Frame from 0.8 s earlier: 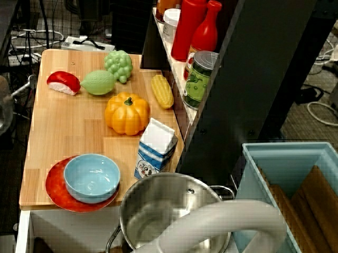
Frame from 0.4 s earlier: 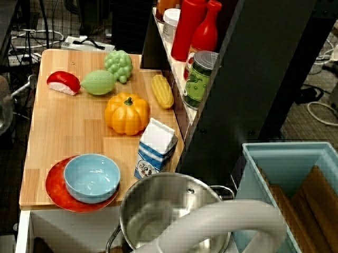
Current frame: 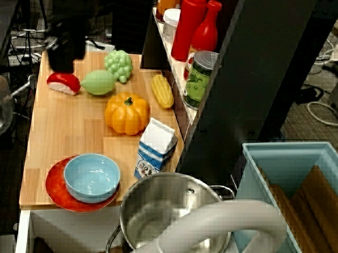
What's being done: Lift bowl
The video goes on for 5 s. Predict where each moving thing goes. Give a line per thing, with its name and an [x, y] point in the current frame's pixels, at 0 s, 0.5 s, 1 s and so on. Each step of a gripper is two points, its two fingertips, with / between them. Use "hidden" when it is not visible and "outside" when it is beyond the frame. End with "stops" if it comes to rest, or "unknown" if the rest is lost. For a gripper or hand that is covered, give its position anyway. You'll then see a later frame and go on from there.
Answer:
light blue bowl: [92, 178] [92, 178] [92, 178] [92, 178] [92, 178] [92, 178] [92, 178] [92, 178] [90, 173] [87, 169] [86, 154]
black robot gripper: [63, 72]/[77, 58] [49, 103]/[65, 84] [47, 126]/[62, 105] [72, 142]/[82, 120] [94, 155]/[101, 132] [98, 156]/[104, 133] [97, 158]/[102, 135] [91, 165]/[97, 141] [89, 161]/[93, 147] [88, 157]/[90, 149] [88, 142]/[90, 134]

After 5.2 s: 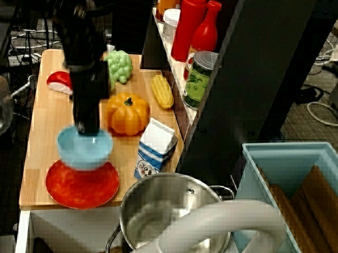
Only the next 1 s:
light blue bowl: [85, 148] [84, 87] [77, 26]
black robot gripper: [88, 134]/[90, 127] [88, 77]/[90, 70] [81, 18]/[83, 12]

